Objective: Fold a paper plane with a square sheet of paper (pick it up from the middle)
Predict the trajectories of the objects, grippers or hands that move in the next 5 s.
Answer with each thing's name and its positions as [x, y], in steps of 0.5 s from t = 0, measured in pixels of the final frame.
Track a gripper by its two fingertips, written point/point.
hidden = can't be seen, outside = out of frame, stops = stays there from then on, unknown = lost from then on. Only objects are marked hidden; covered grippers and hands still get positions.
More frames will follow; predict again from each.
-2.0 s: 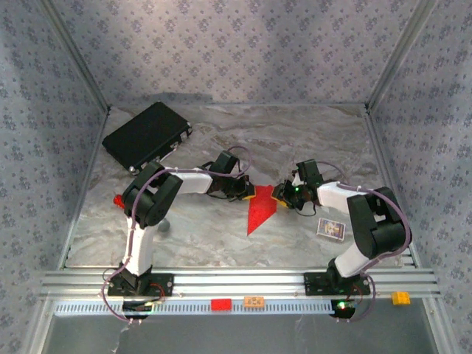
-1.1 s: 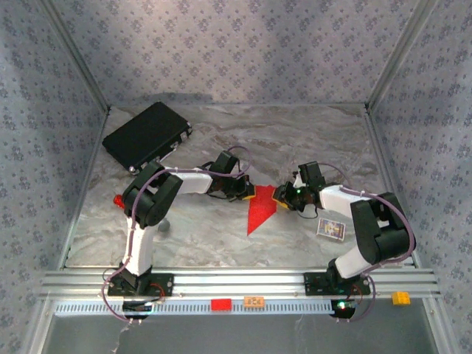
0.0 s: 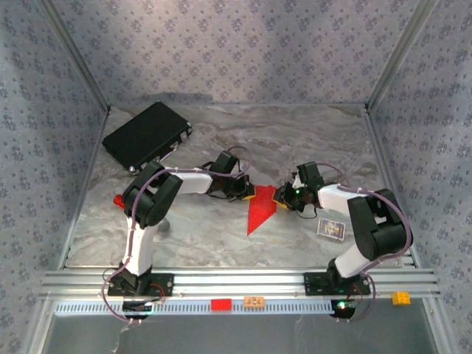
robot's left gripper: [254, 196]/[254, 196] [254, 196]/[254, 196] [254, 196]/[254, 196] [254, 196]/[254, 196] [254, 196]/[254, 196] [255, 196]/[255, 196] [254, 196]/[255, 196] [248, 195]/[254, 192] [253, 209]/[263, 212] [253, 211]/[264, 218] [250, 210]/[258, 216]
robot's right gripper: [273, 199]/[278, 202] [272, 199]/[276, 202] [267, 197]/[272, 200] [266, 193]/[270, 197] [266, 199]/[271, 205] [269, 198]/[272, 202] [268, 196]/[269, 197] [271, 195]/[271, 195] stops

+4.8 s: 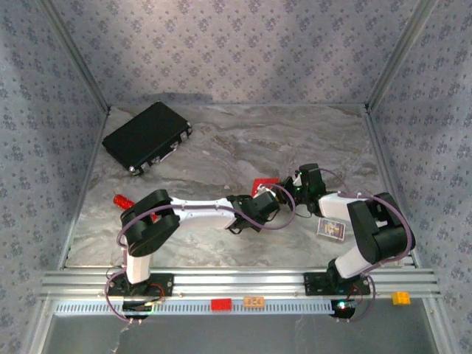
robot's right gripper: [270, 191]/[270, 192] [270, 191]/[270, 192] [270, 191]/[270, 192] [273, 187]/[276, 192] [282, 188]/[285, 193] [279, 191]/[283, 196] [274, 195]/[277, 198] [271, 194]/[273, 195] [267, 193]/[269, 195] [261, 195]/[263, 196] [261, 195]/[263, 197]

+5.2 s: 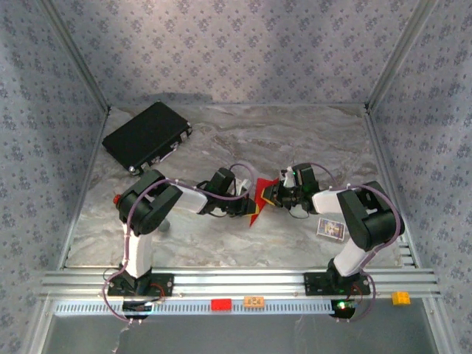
robot's left gripper: [258, 212]/[258, 212] [258, 212]/[258, 212] [257, 212]/[258, 212] [256, 212]/[259, 212] [254, 216]/[254, 216] [253, 221]/[253, 221] [252, 223]/[253, 223] [250, 215]/[251, 215] [264, 207]/[264, 207] [261, 215]/[261, 215] [257, 220]/[257, 220]

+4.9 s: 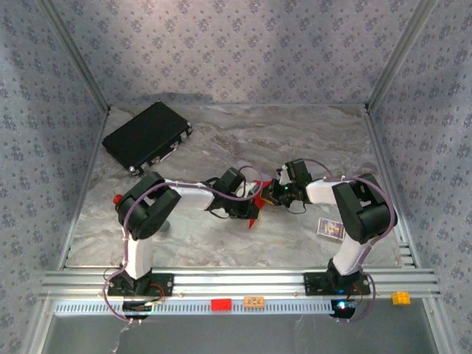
red folded paper: [260, 199] [259, 199] [259, 200] [258, 201] [257, 204] [256, 206] stops
robot's left gripper: [258, 218]/[259, 218] [252, 226]/[252, 226] [247, 230]/[247, 230] [264, 206]/[264, 206] [260, 211]/[260, 211] [255, 218]/[255, 218] stops
robot's right gripper: [261, 197]/[263, 198] [261, 197]/[263, 198] [261, 197]/[263, 198] [261, 197]/[263, 198] [261, 196]/[263, 198] [265, 187]/[267, 188] [256, 203]/[258, 203] [262, 199]/[264, 200] [270, 191]/[271, 192] [276, 179]/[278, 180] [260, 197]/[261, 197]

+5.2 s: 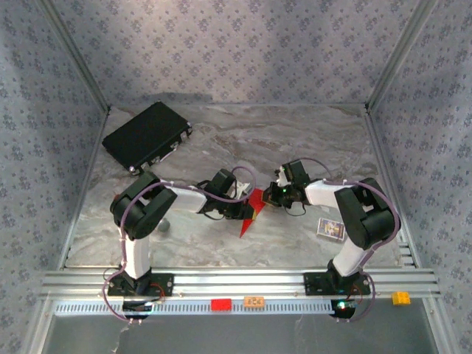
robot's left gripper: [254, 218]/[254, 218] [260, 209]/[260, 209] [255, 217]/[257, 217] [246, 230]/[246, 230] [254, 210]/[254, 210] stops
robot's right gripper: [263, 199]/[263, 200] [264, 198]/[264, 199] [264, 198]/[264, 199] [264, 198]/[264, 199] [265, 197]/[265, 197] [265, 194]/[266, 194] [257, 203]/[258, 203] [272, 190]/[273, 190] [278, 180]/[278, 181] [265, 190]/[266, 191] [258, 199]/[259, 200]

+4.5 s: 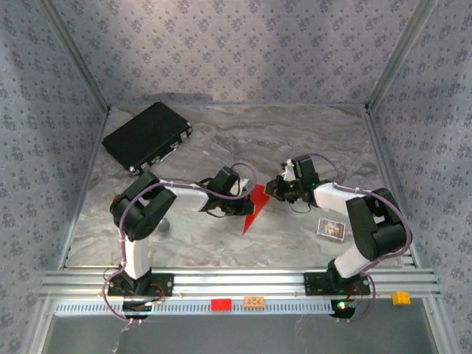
robot's right gripper: [264, 191]/[265, 191] [258, 200]/[259, 200] [260, 201]/[261, 201] [259, 207]/[260, 207] [268, 203]/[270, 204] [266, 207]/[269, 208] [264, 208]/[267, 209] [263, 213]/[265, 214] [263, 213]/[265, 214] [263, 212]/[265, 214] [268, 205]/[270, 206]

